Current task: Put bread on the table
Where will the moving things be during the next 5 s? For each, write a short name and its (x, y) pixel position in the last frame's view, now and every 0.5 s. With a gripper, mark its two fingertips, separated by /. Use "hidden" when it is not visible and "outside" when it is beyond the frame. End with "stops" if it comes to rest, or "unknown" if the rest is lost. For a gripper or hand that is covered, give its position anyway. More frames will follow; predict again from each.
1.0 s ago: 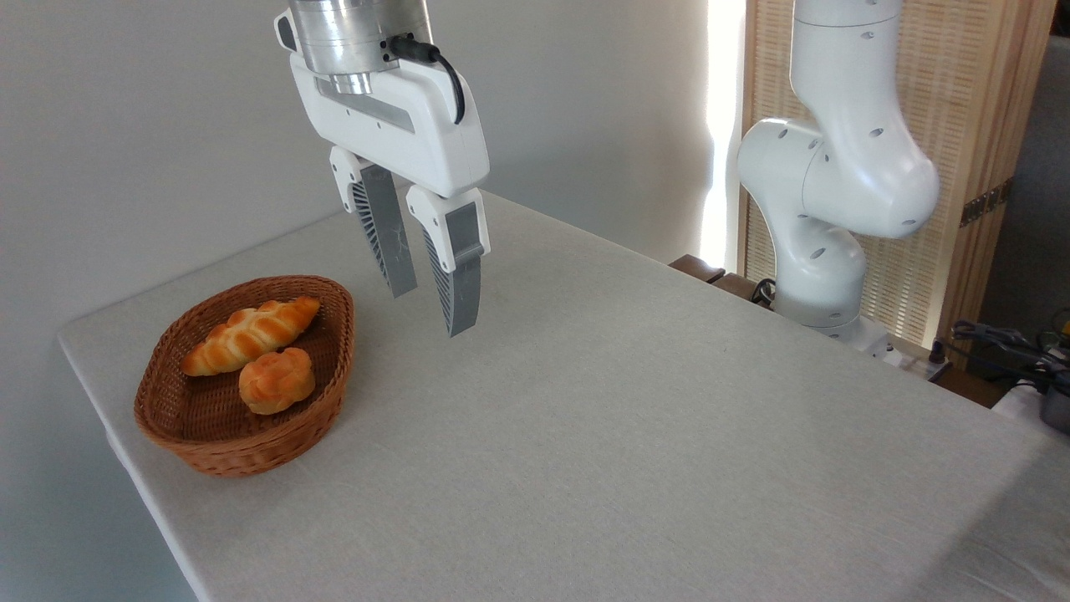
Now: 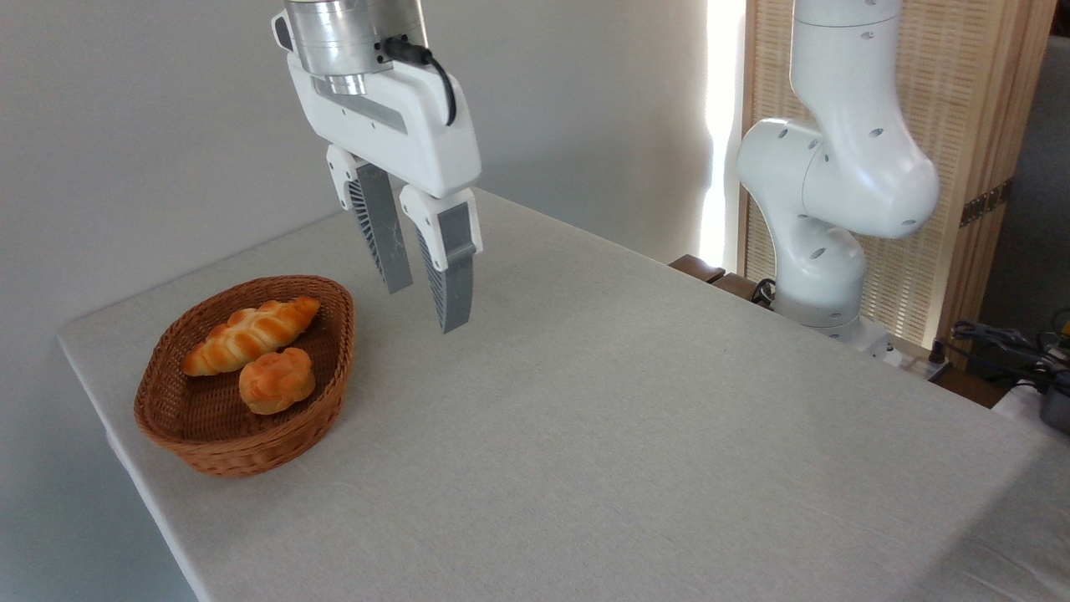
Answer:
round bread roll: (276, 381) (276, 381) (276, 381) (276, 381) (276, 379) (276, 368) (276, 358) (358, 383) (440, 408) (451, 416) (451, 416)
robot gripper: (455, 328)/(400, 289) (352, 352)/(323, 307) (292, 393)/(280, 348) (291, 399)/(281, 364) (288, 392)/(282, 374) (288, 377)/(277, 363) (288, 363)/(273, 351) (366, 391)/(354, 373) (445, 420)/(436, 395) (450, 413)/(431, 358) (433, 293)/(391, 241)

